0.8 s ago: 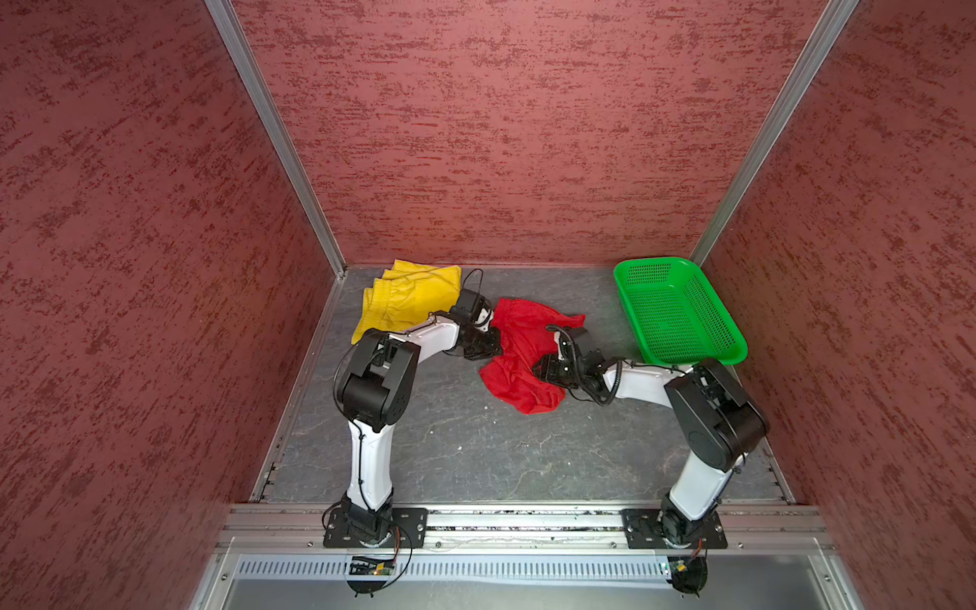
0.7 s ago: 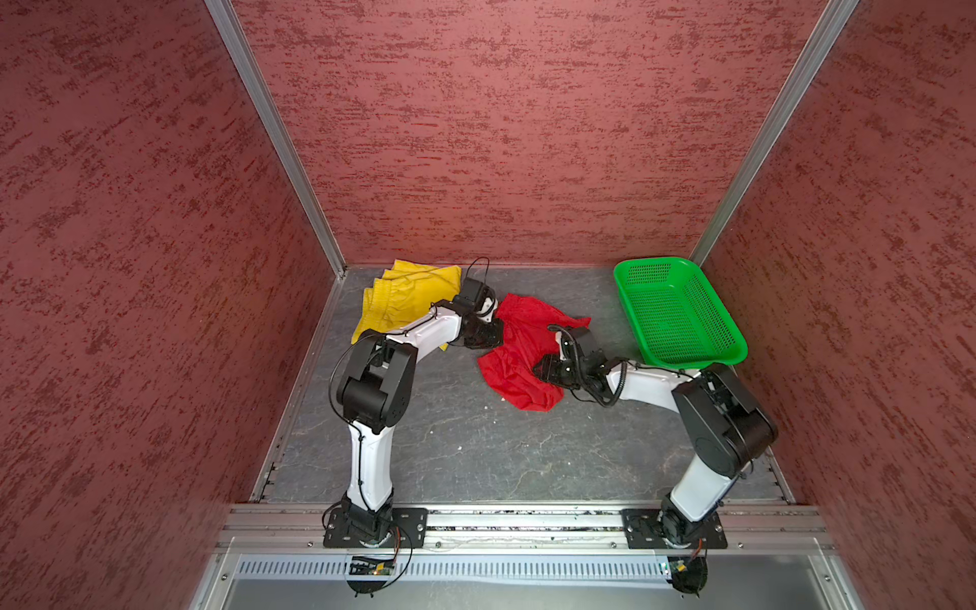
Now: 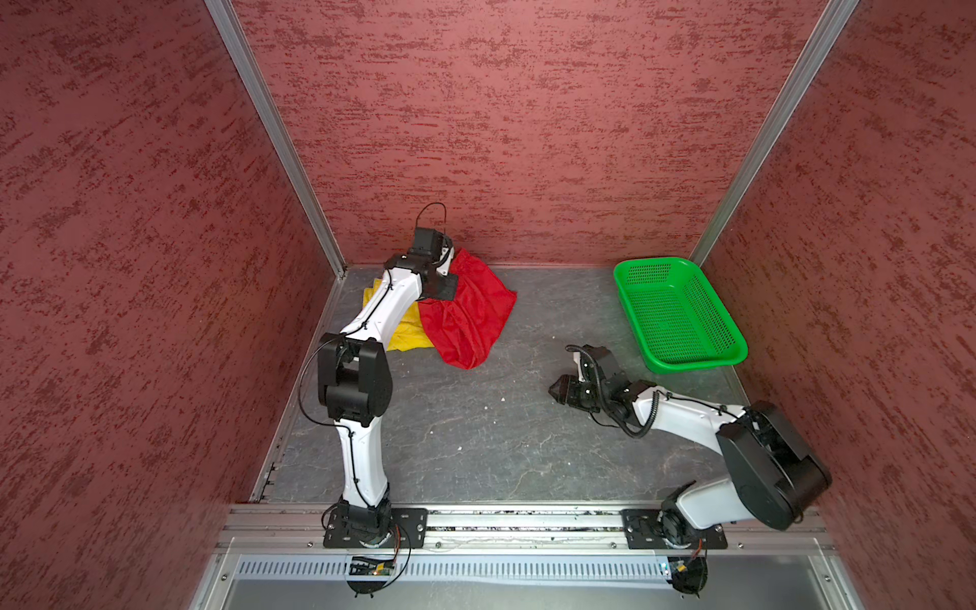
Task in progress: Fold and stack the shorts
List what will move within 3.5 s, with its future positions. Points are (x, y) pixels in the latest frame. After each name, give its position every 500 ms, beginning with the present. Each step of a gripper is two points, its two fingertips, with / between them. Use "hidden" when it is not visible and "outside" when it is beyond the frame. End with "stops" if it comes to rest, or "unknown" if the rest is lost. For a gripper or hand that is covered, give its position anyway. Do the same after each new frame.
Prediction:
red shorts: (468, 310) (445, 296) (418, 296) stops
robot's left gripper: (445, 290)/(447, 290) (431, 267)/(432, 267) (370, 276)/(391, 272) (357, 288)/(394, 280) (369, 361)/(408, 355) (381, 346)/(418, 342) (372, 337)/(408, 332) (373, 340)/(409, 335)
robot's right gripper: (550, 390)/(566, 395) (553, 388)/(569, 394) (554, 387)/(570, 392) (555, 362)/(579, 368) (604, 356)/(644, 357) (636, 362)/(676, 369) (638, 349)/(677, 355) (633, 344)/(671, 348)

